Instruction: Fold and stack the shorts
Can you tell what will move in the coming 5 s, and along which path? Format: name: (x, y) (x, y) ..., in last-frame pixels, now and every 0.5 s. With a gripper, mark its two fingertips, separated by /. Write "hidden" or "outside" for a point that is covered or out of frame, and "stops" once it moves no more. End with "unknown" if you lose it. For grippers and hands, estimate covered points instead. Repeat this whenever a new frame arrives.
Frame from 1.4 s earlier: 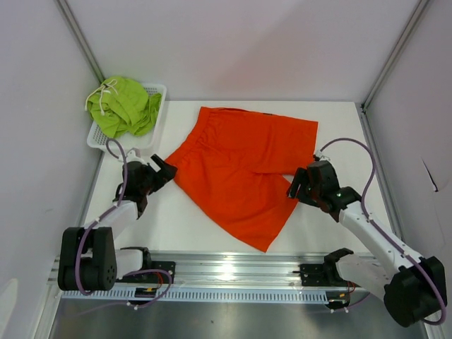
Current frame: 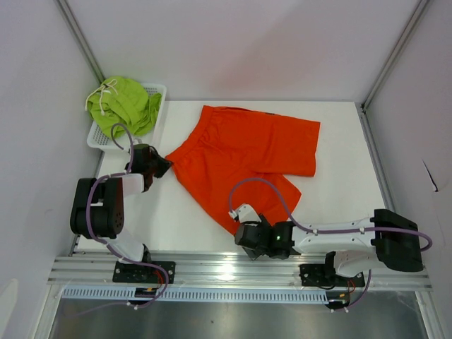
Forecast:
orange shorts: (242, 169) (241, 172) (240, 174) (239, 175) (237, 177) (236, 180) (235, 181) (231, 183) (228, 193) (229, 181) (229, 174)
robot's left gripper: (172, 163)/(172, 163) (173, 159)/(173, 159) (169, 156)/(169, 156) (162, 165)/(162, 165) (159, 165)/(159, 165) (156, 165)/(156, 165) (155, 167)/(155, 167) (152, 174)/(152, 174) (146, 186)/(146, 186) (144, 169)/(144, 169) (151, 151)/(151, 151)
robot's right gripper: (250, 248)/(263, 236) (256, 245)/(263, 239) (253, 248)/(253, 248) (249, 240)/(249, 240) (256, 234)/(256, 234) (246, 264)/(246, 264) (244, 268)/(244, 268) (251, 245)/(251, 245) (257, 252)/(257, 252) (286, 183)/(286, 183) (293, 153)/(293, 153)

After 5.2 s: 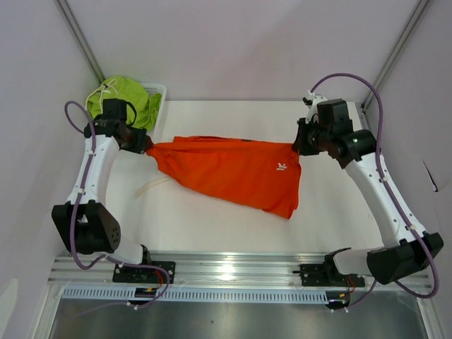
robot's left gripper: (151, 146)/(151, 146) (160, 138)/(160, 138) (152, 151)/(152, 151) (148, 164)/(148, 164) (150, 165)/(150, 165) (152, 155)/(152, 155) (158, 146)/(159, 143) (158, 146)/(166, 125) (162, 157)/(176, 139) (165, 178)/(180, 164) (158, 177)/(174, 164)
robot's right gripper: (294, 147)/(294, 147) (298, 140)/(298, 140) (298, 152)/(298, 152) (301, 169)/(301, 169) (294, 151)/(294, 151) (286, 128)/(286, 128) (280, 130)/(280, 130) (282, 119)/(295, 123) (265, 151)/(272, 153) (208, 156)/(209, 156) (198, 168)/(198, 168)

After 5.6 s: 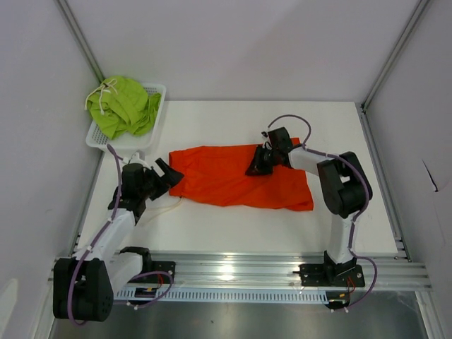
orange shorts: (242, 175) (242, 175) (247, 175) (273, 182) (292, 186) (295, 186) (295, 186) (295, 186) (296, 186) stops
robot's left gripper: (167, 186)/(182, 175) (166, 190)/(181, 178) (165, 191)/(179, 178) (167, 191)/(181, 179) (178, 190)/(191, 180) (179, 192)/(193, 183) (179, 191)/(192, 182) (178, 191)/(191, 182) (179, 191)/(192, 182) (180, 191)/(193, 182) (201, 195)/(213, 185)
robot's right gripper: (246, 174)/(247, 174) (213, 177)/(225, 176) (244, 181)/(253, 184) (275, 187)/(286, 191) (267, 180)/(284, 180) (235, 206)/(250, 192) (230, 217)/(240, 195) (227, 216)/(234, 197) (229, 208)/(234, 195) (235, 203)/(235, 202) (237, 202)/(237, 201)

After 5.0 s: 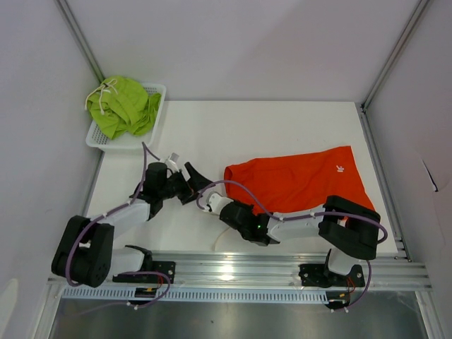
orange shorts: (299, 186) (298, 186) (298, 186) (297, 186) (296, 186) (285, 186) (261, 189) (239, 183) (224, 178) stops
robot's left gripper: (203, 194)/(214, 184) (220, 191)/(230, 178) (230, 194)/(239, 180) (234, 184)/(240, 174) (234, 179)/(234, 179) (225, 176)/(225, 176) (203, 173)/(203, 173) (184, 166)/(184, 166) (173, 148)/(173, 148) (173, 152)/(173, 152) (171, 152)/(171, 152)
robot's right gripper: (237, 202)/(237, 201) (237, 201)/(237, 201) (236, 202)/(237, 201) (235, 201)/(236, 201) (230, 210)/(237, 199) (248, 178)/(256, 173) (263, 186)/(263, 186) (275, 191)/(275, 191) (271, 205)/(274, 205) (273, 200)/(282, 201) (277, 206)/(279, 206)

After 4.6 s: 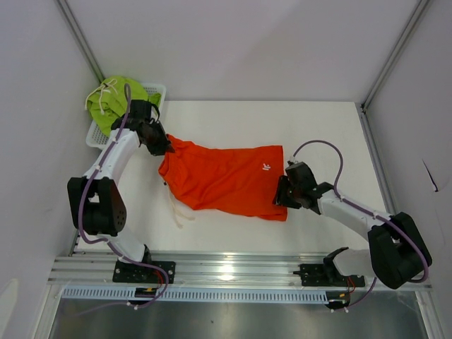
orange shorts: (223, 179) (222, 179) (221, 179) (220, 179) (217, 178) (218, 180) (219, 182) (221, 185) (223, 188) (226, 191) (227, 191)
robot's left gripper: (173, 152)/(173, 152) (171, 152)/(171, 152) (169, 153)/(169, 153) (167, 153)/(167, 153) (166, 150)/(166, 150) (170, 146)/(170, 146) (170, 149)/(170, 149) (192, 153)/(192, 153) (198, 151)/(198, 151) (209, 155)/(209, 155) (207, 148)/(207, 148)
robot's right gripper: (274, 201)/(282, 203) (278, 207)/(278, 207) (281, 211)/(281, 211) (284, 216)/(284, 216) (273, 195)/(279, 197) (227, 187)/(227, 187) (205, 194)/(205, 194) (195, 196)/(195, 196) (191, 198)/(191, 198) (192, 197)/(192, 198) (201, 186)/(203, 187)

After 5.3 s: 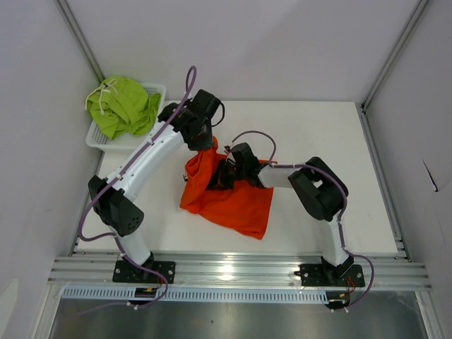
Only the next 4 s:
orange shorts: (227, 190) (227, 190) (227, 191) (226, 192) (227, 194) (232, 197) (236, 198) stops
robot's left gripper: (205, 149)/(205, 149) (202, 149)/(202, 149) (203, 149)/(203, 149) (202, 151)/(202, 151) (210, 157)/(210, 157) (231, 175)/(231, 175) (246, 185)/(246, 185) (247, 178)/(247, 178) (252, 178)/(254, 178)
robot's right gripper: (205, 188)/(205, 188) (196, 206)/(196, 206) (194, 211)/(194, 211) (218, 183)/(219, 184) (261, 187)/(263, 188) (266, 189)/(268, 190) (266, 186)/(267, 187) (270, 188)/(271, 188) (278, 190)/(279, 191)

